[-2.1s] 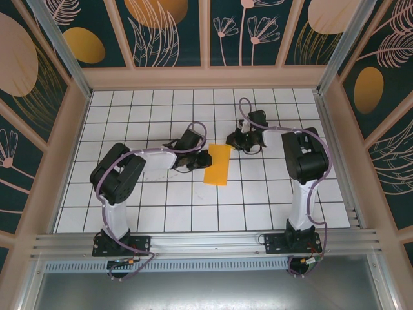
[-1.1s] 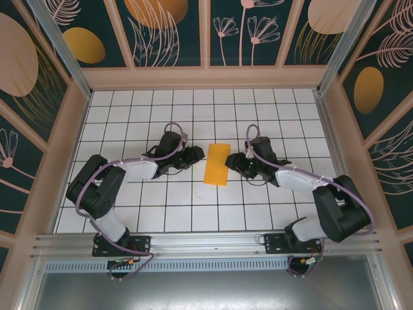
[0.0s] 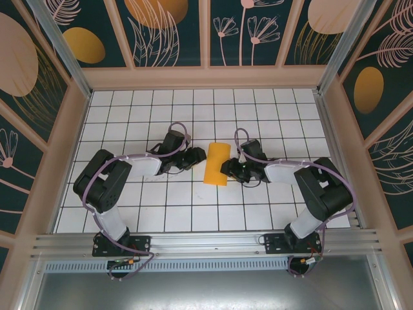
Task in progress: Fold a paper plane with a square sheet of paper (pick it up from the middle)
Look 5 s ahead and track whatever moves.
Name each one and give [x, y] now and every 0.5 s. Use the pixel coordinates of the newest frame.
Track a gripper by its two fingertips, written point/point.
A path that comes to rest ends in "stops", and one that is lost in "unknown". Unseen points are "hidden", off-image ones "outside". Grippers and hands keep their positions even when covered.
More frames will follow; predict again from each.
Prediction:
robot's left gripper: [199, 161]/[205, 157] [200, 161]/[207, 157] [200, 161]/[207, 157] [200, 162]/[207, 157] [203, 163]/[210, 159] [206, 163]/[212, 159] [209, 162]/[213, 159] [212, 159]/[213, 158] [210, 160]/[210, 160] stops
robot's right gripper: [221, 171]/[228, 175] [222, 171]/[229, 175] [221, 169]/[228, 173] [221, 170]/[227, 174] [221, 171]/[227, 174] [221, 171]/[227, 174] [221, 170]/[227, 174] [221, 170]/[227, 174] [228, 170]/[235, 174] [229, 167]/[236, 171] [236, 161]/[245, 163]

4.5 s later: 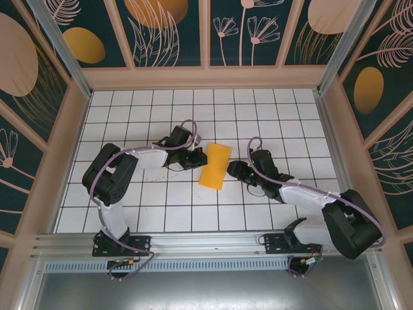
robot's left gripper: [207, 163]/[208, 163] [207, 162]/[207, 162] [207, 161]/[208, 161] [208, 161]/[208, 161] [208, 161]/[208, 161] [206, 160]/[208, 159] [191, 159]/[197, 157] [207, 174]/[208, 173] [205, 178]/[205, 177] [208, 174]/[209, 174] [205, 180]/[206, 180]
robot's right gripper: [229, 167]/[236, 171] [236, 161]/[245, 163] [218, 180]/[229, 178] [195, 180]/[207, 173] [201, 180]/[208, 176] [207, 176]/[208, 176] [216, 171]/[216, 171] [221, 172]/[222, 172] stops

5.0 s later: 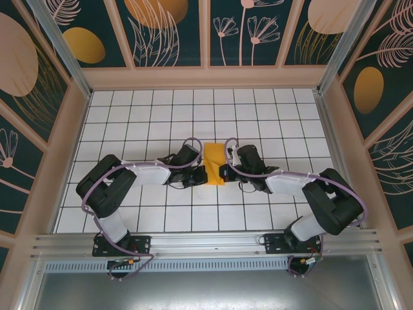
orange folded paper: [214, 164] [211, 162] [210, 163] [209, 163] [208, 163] [207, 162] [203, 163] [202, 163] stops
robot's left gripper: [205, 180]/[206, 180] [199, 179]/[200, 179] [198, 178]/[199, 178] [198, 178]/[199, 178] [198, 178]/[199, 178] [198, 178]/[198, 178] [193, 179]/[193, 179] [191, 179]/[192, 179] [191, 179]/[192, 179] [191, 179]/[192, 179] [192, 169]/[195, 168]
robot's right gripper: [219, 171]/[220, 171] [217, 169]/[217, 169] [215, 168]/[215, 168] [215, 166]/[216, 166] [216, 166]/[216, 166] [215, 166]/[215, 166] [213, 165]/[213, 165] [211, 165]/[211, 165] stops

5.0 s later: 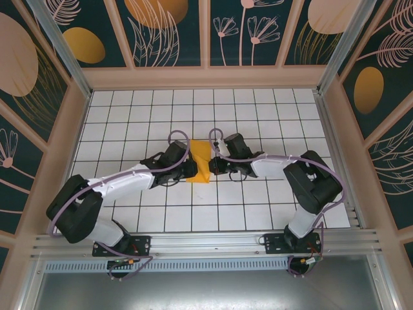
robot's left gripper: [192, 169]/[195, 169] [193, 175]/[195, 174] [193, 178]/[194, 178] [188, 179]/[189, 178] [187, 179]/[189, 178] [187, 179]/[189, 178] [187, 179]/[189, 178] [186, 179]/[188, 179] [183, 162]/[184, 161] [194, 163]/[194, 163] [195, 166]/[195, 166]

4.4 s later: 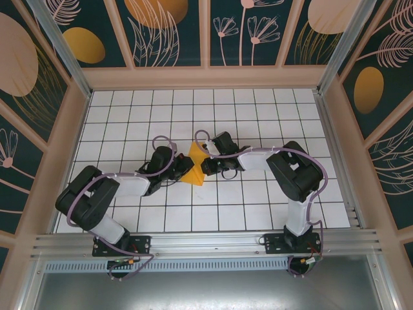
robot's right gripper: [203, 169]/[203, 169] [203, 169]/[203, 169] [201, 169]/[204, 168] [201, 163]/[202, 163] [195, 176]/[195, 176] [197, 179]/[198, 179] [198, 178]/[198, 178] [199, 180]/[199, 180] [200, 183]/[200, 183] [203, 184]/[204, 185] [194, 174]/[194, 174]

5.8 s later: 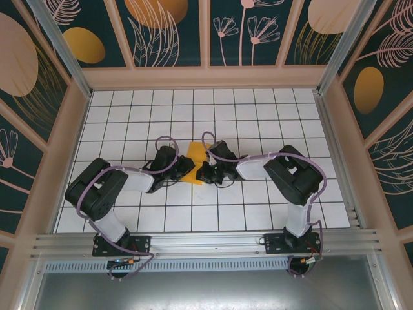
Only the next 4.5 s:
robot's left gripper: [192, 165]/[194, 164] [192, 167]/[194, 165] [189, 163]/[191, 162] [183, 161]/[185, 159] [188, 155]/[190, 153] [195, 163]/[197, 162] [194, 166]/[196, 165] [191, 165]/[193, 164] [182, 159]/[185, 158] [193, 162]/[195, 161]

